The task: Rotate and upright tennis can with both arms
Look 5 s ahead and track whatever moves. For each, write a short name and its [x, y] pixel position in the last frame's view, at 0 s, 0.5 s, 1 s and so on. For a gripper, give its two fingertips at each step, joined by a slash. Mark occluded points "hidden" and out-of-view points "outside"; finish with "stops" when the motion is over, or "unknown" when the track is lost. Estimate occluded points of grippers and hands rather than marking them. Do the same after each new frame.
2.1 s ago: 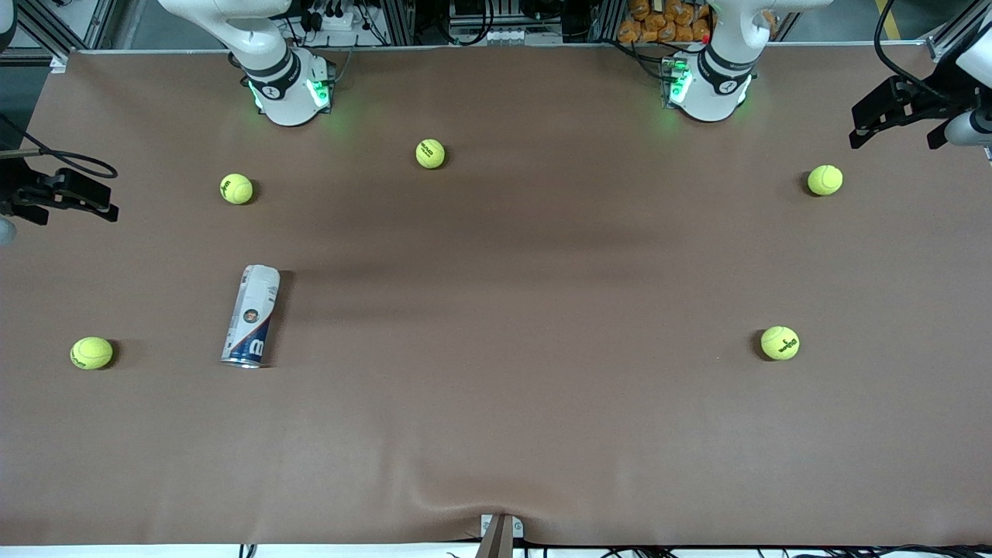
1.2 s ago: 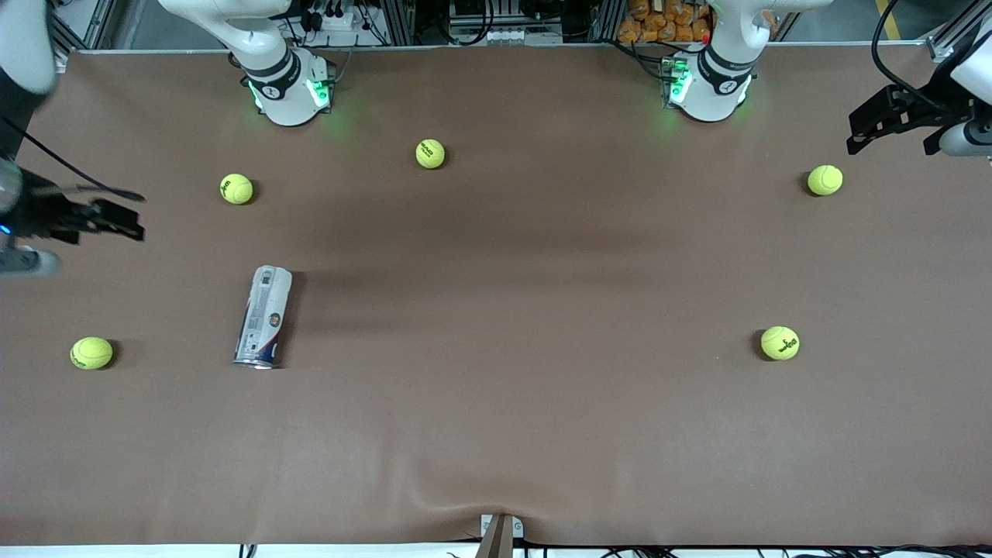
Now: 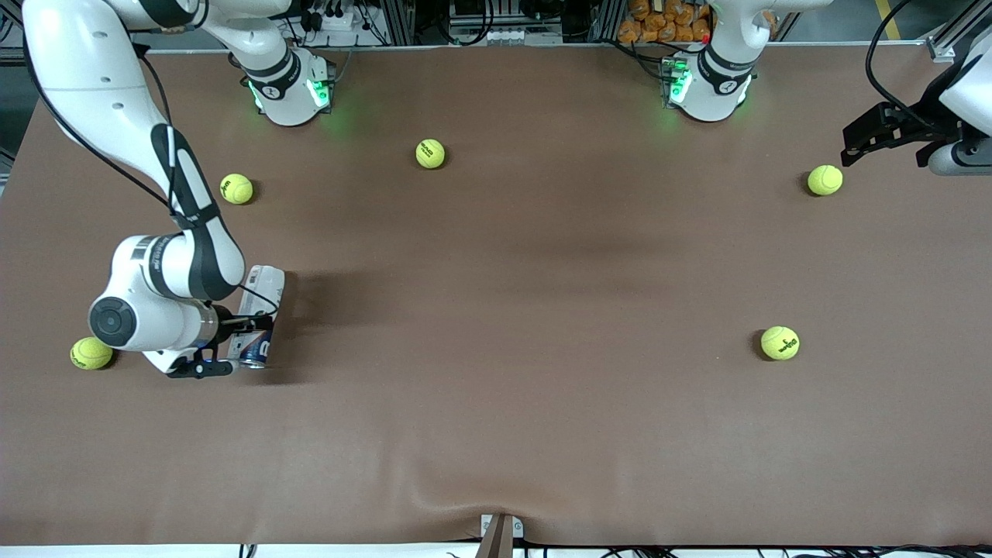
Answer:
white and blue tennis can: [257, 316] [259, 316] [258, 318] [242, 326] [226, 327] [232, 330] [317, 324] [390, 311] [464, 298] [488, 296] [486, 302]
robot's right gripper: [226, 327]/[266, 324] [239, 325]/[277, 323] [247, 324]/[275, 323] [230, 337]/[259, 332] [216, 341]/[249, 328] [223, 350]/[257, 323] [308, 348]/[328, 313] [436, 316]/[441, 284] [482, 315]/[480, 288] [498, 312]/[495, 287] [494, 320]/[492, 295]

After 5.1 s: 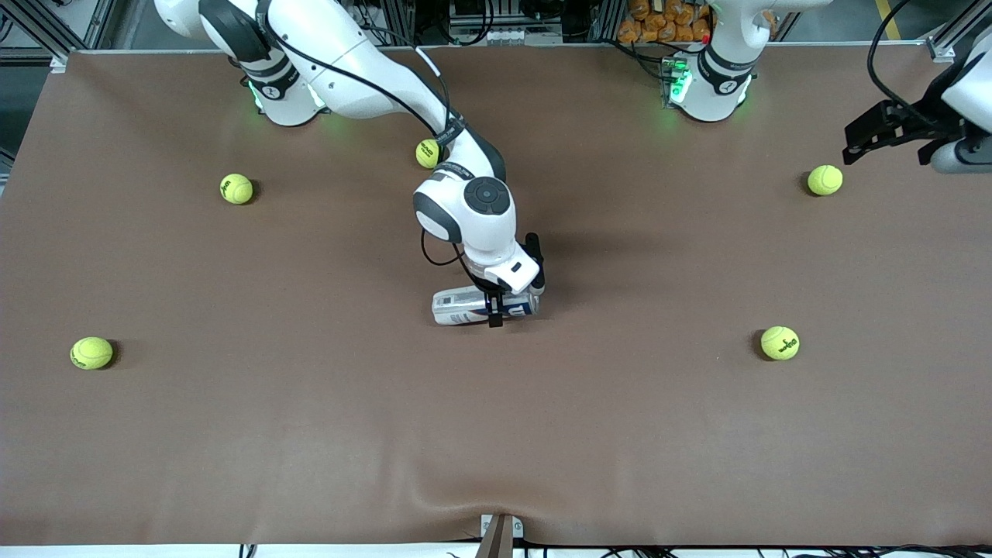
robot's left gripper: [847, 160]/[916, 159] [789, 202]/[848, 206] [696, 263]/[744, 270] [618, 292]/[653, 292] [563, 308]/[584, 298] [545, 309]/[560, 298] [531, 308]/[541, 299] [522, 310]/[524, 308] [508, 322]/[509, 321] [494, 309]/[495, 308] [490, 295]/[492, 294]
robot's right gripper: [494, 321]/[492, 296] [497, 324]/[495, 298] [497, 330]/[494, 295] [493, 328]/[496, 290] [462, 338]/[477, 297] [400, 360]/[428, 322] [270, 383]/[315, 349] [173, 345]/[225, 319] [152, 269]/[209, 257] [111, 247]/[169, 240] [63, 183]/[124, 181]

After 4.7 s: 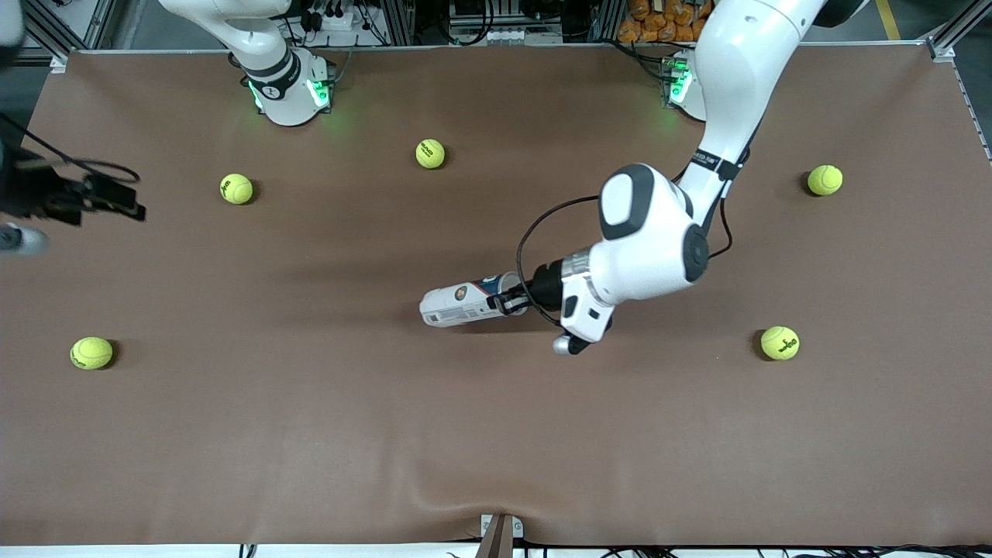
white and blue tennis can: [473, 301] [493, 289] [501, 281] [497, 275] [487, 272] stops
robot's left gripper: [488, 303]/[490, 302] [492, 279]/[494, 279] [493, 264]/[496, 264] [482, 263]/[484, 263] [461, 256]/[476, 257] [438, 244]/[488, 248] [564, 231]/[626, 224] [747, 206]/[815, 201] [827, 179]/[897, 175] [850, 190]/[919, 185] [829, 202]/[897, 200]
robot's right gripper: [82, 217]/[141, 212] [53, 172]/[115, 171] [36, 171]/[102, 173] [20, 179]/[87, 182] stops

